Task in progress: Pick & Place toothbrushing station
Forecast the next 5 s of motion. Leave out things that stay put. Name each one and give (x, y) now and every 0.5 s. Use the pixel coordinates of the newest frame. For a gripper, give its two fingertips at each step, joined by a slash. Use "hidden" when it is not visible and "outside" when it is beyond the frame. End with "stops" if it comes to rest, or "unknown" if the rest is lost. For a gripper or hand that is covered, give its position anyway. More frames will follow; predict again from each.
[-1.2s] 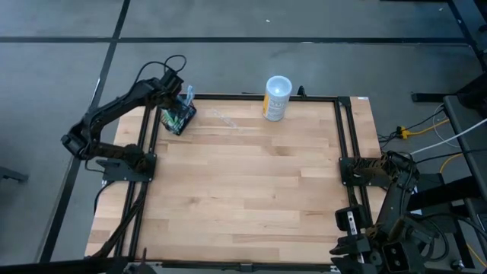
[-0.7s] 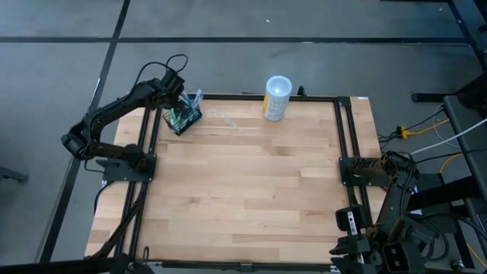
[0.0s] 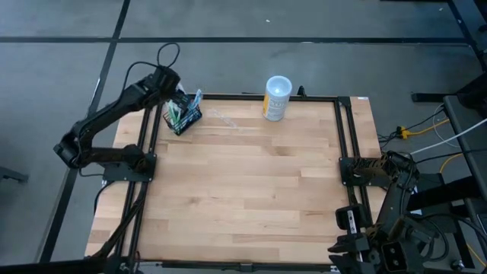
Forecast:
robot's left gripper: (172, 87)/(181, 92) (178, 88)/(184, 94) (171, 124)/(174, 130) (176, 118)/(174, 124) (157, 124)/(153, 131) (130, 107)/(128, 113) (153, 132)/(152, 138) (177, 149)/(176, 152) (189, 159)/(189, 160) (193, 138)/(193, 139) (192, 137)/(193, 138)
robot's right gripper: (331, 255)/(330, 249) (332, 255)/(331, 249) (326, 249)/(326, 244) (297, 217)/(298, 213) (296, 240)/(296, 235) (318, 218)/(317, 214) (330, 201)/(329, 201) (320, 205)/(319, 205) (312, 201)/(312, 201) stops

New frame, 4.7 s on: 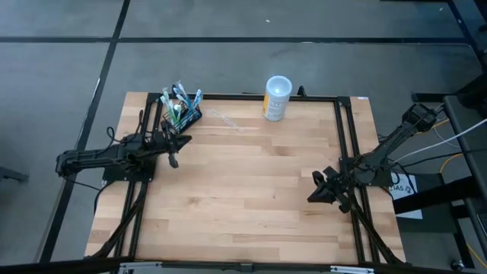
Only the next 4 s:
robot's right gripper: (308, 201)/(308, 201) (308, 201)/(307, 200) (298, 174)/(298, 173) (304, 154)/(304, 153) (305, 147)/(305, 147) stops

